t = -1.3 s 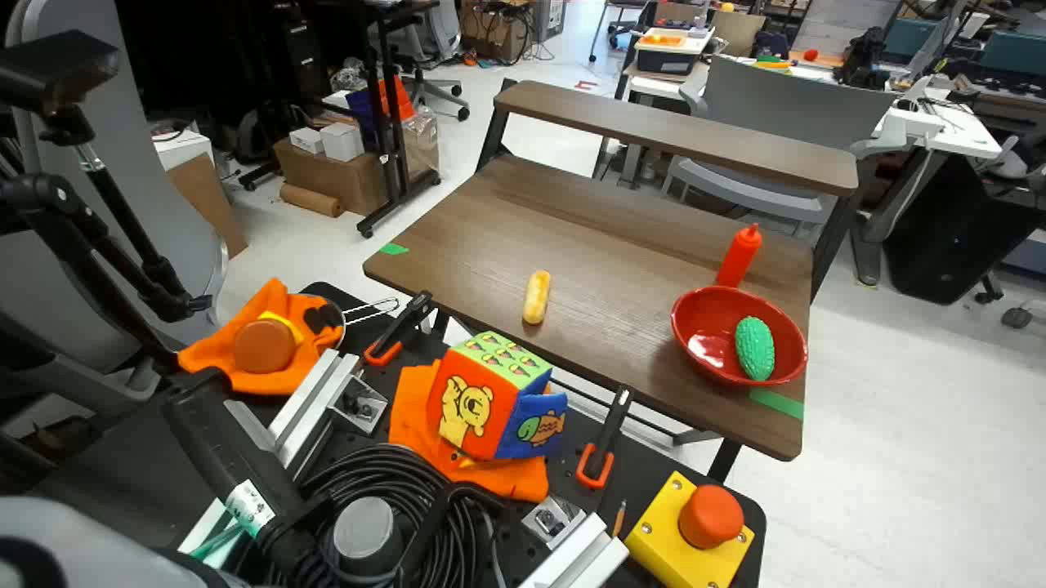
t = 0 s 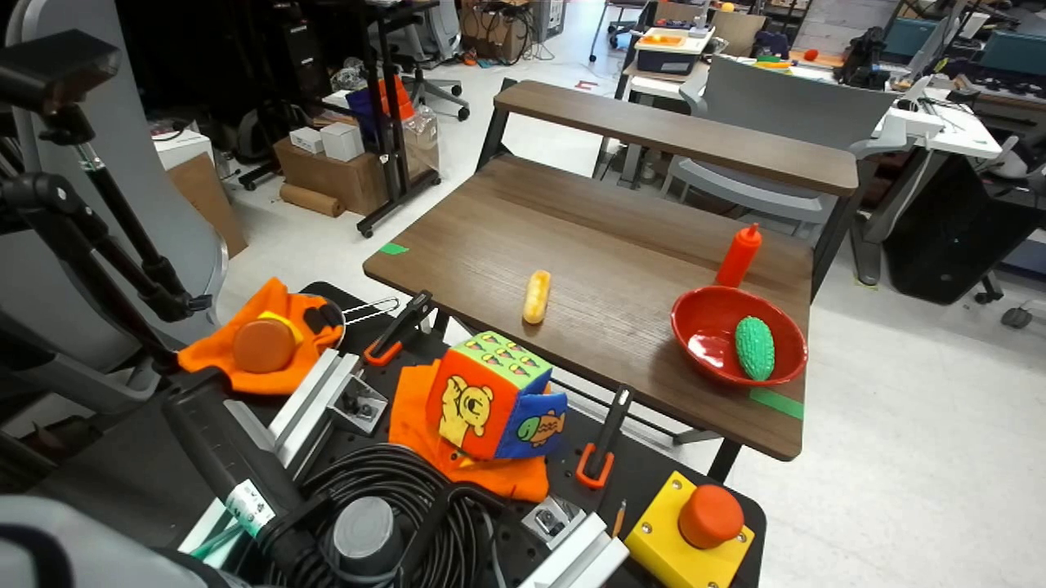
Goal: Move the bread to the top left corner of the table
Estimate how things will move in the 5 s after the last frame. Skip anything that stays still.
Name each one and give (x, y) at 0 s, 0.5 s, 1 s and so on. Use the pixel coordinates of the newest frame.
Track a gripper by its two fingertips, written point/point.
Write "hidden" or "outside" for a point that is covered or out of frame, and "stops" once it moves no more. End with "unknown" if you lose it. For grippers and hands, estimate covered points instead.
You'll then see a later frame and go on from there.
yellow bread roll: (536, 297) (536, 297) (536, 297) (536, 297) (532, 297) (528, 297) (514, 242) (502, 206) (491, 185) (482, 193) (479, 201)
gripper: outside (693, 136)/(589, 126) (605, 225)/(531, 210) (580, 277)/(519, 262) (569, 292)/(514, 279) (545, 293)/(520, 288) (532, 261)/(509, 256) (524, 166)/(503, 159) (512, 174)/(495, 168) (499, 197)/(484, 191) (498, 201)/(471, 191)

